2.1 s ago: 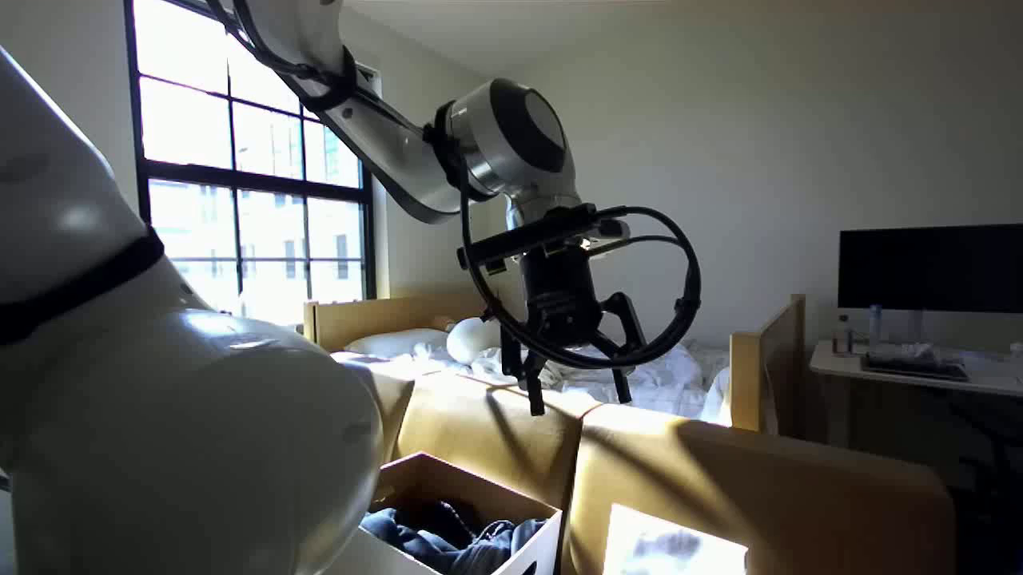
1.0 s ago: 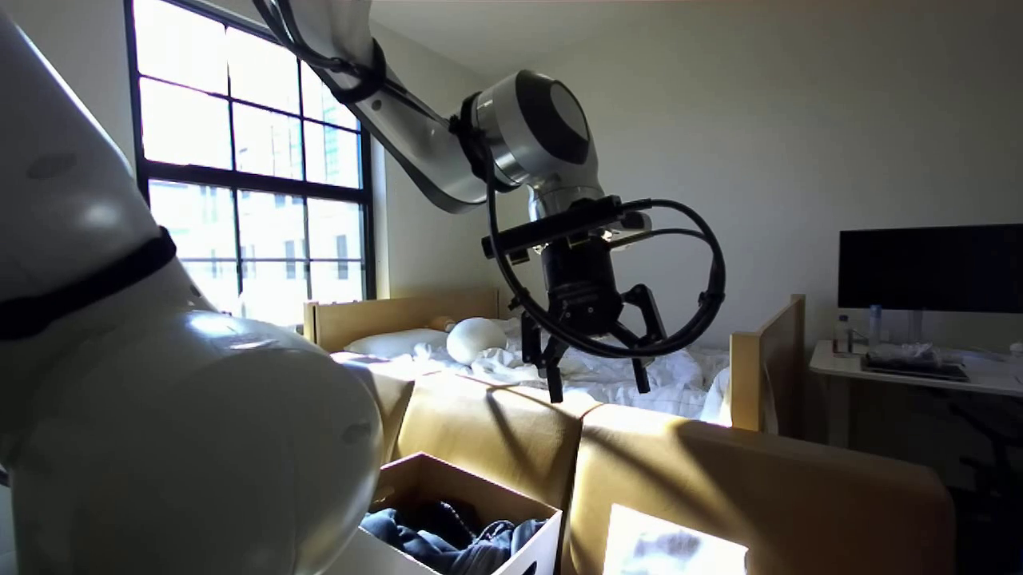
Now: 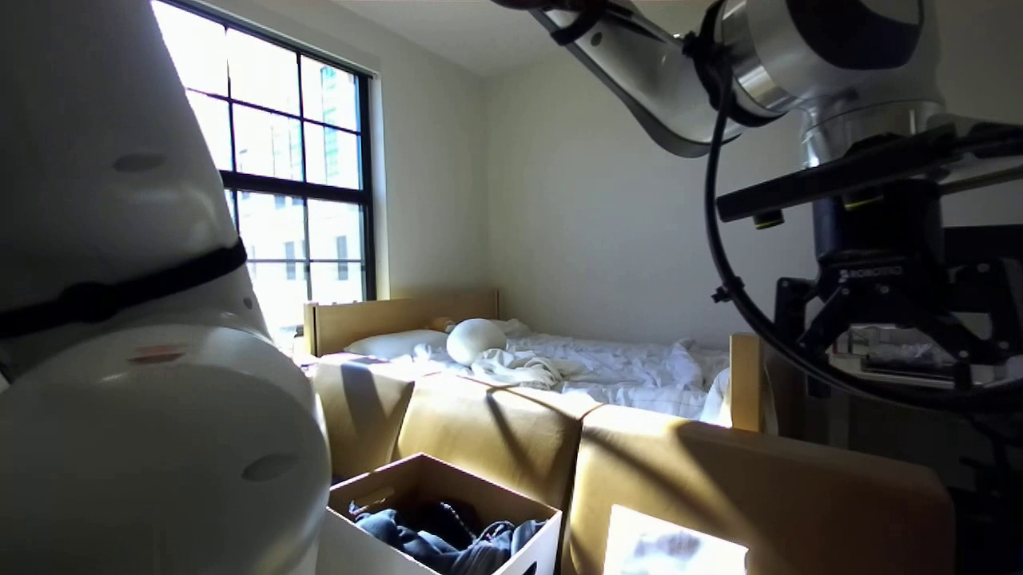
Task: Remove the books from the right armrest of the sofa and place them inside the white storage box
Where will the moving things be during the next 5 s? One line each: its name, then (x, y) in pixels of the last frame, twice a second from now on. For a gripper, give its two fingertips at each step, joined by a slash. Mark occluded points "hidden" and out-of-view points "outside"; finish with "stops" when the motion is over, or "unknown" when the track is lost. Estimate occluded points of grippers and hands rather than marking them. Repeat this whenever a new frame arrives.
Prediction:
gripper: (967, 419)/(826, 399) outside outside outside outside outside outside outside outside outside outside

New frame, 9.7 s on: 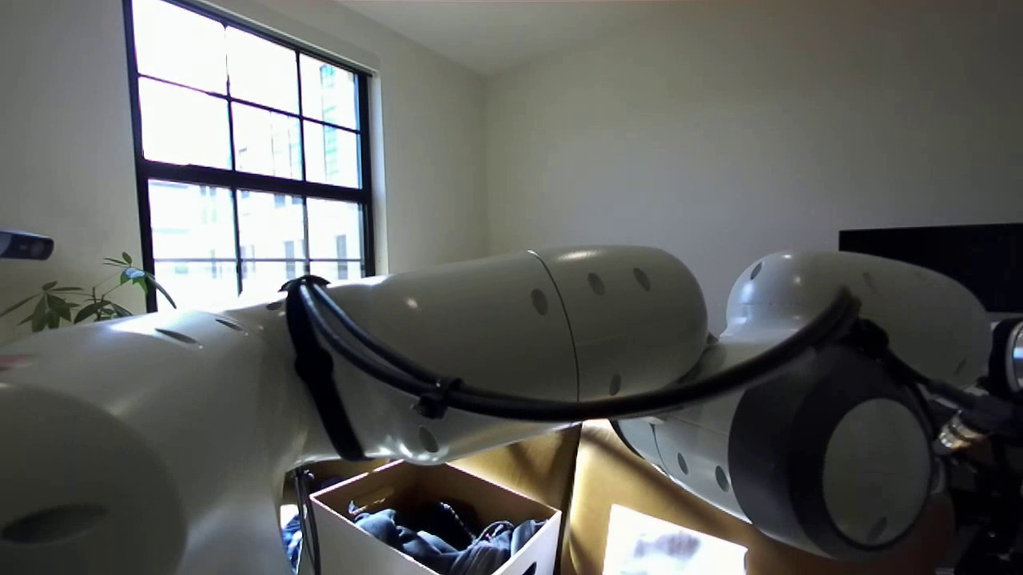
gripper: outside outside outside outside/(967, 526) outside/(964, 464) outside/(923, 407) (953, 427)/(856, 379) (892, 448)/(799, 394) (908, 515)/(817, 469) (922, 572)/(831, 528) outside

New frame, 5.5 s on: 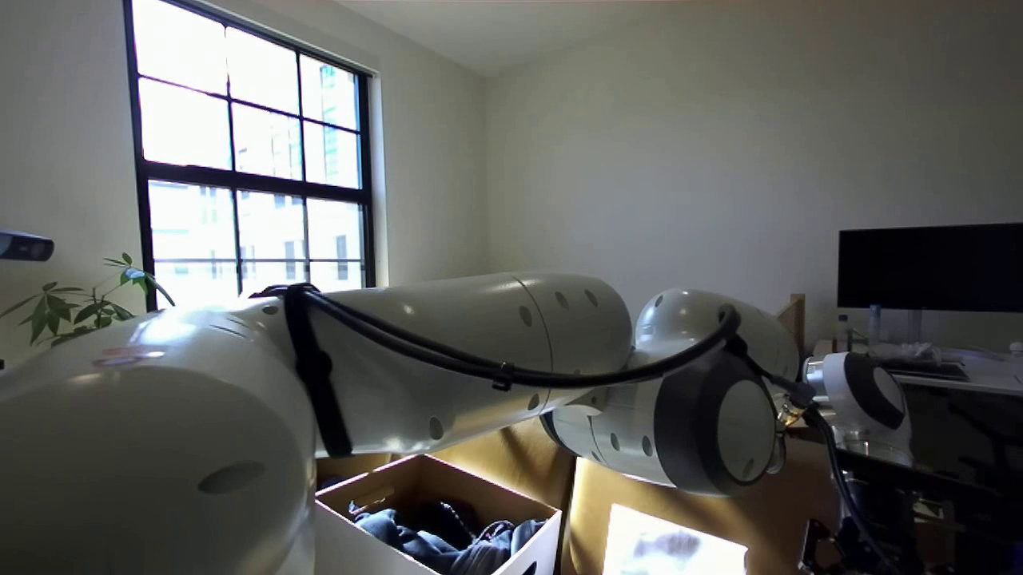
gripper: outside outside outside outside outside/(865, 555) outside/(840, 558) outside/(819, 561) outside/(770, 550) outside/(728, 546) outside outside

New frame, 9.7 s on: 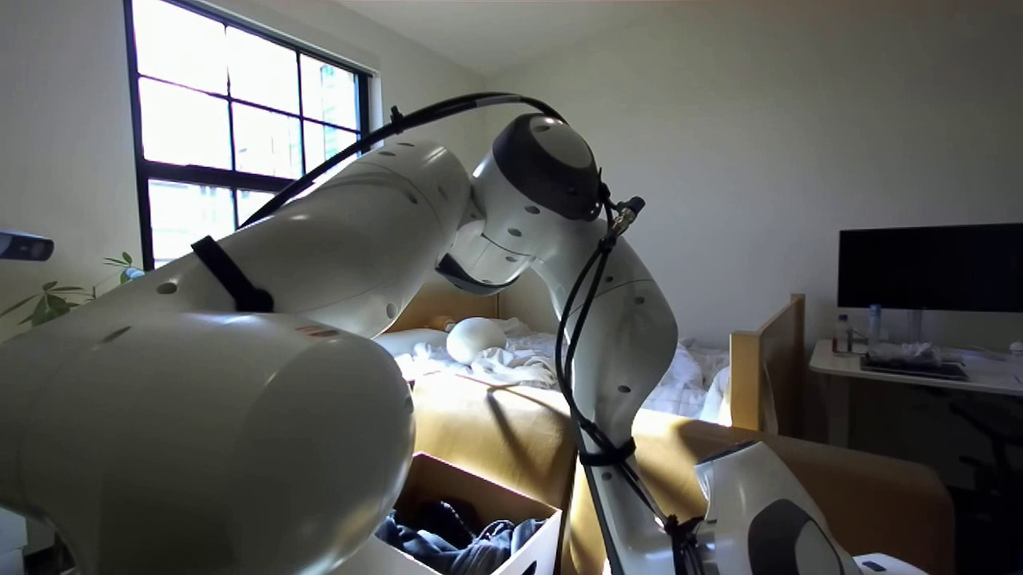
dark book: hidden hidden hidden hidden hidden hidden hidden (799, 561) (763, 553) (697, 539) (637, 524)
gripper: outside outside outside outside outside outside outside outside (732, 558)/(731, 559) (685, 525)/(683, 526) (619, 502)/(617, 502)

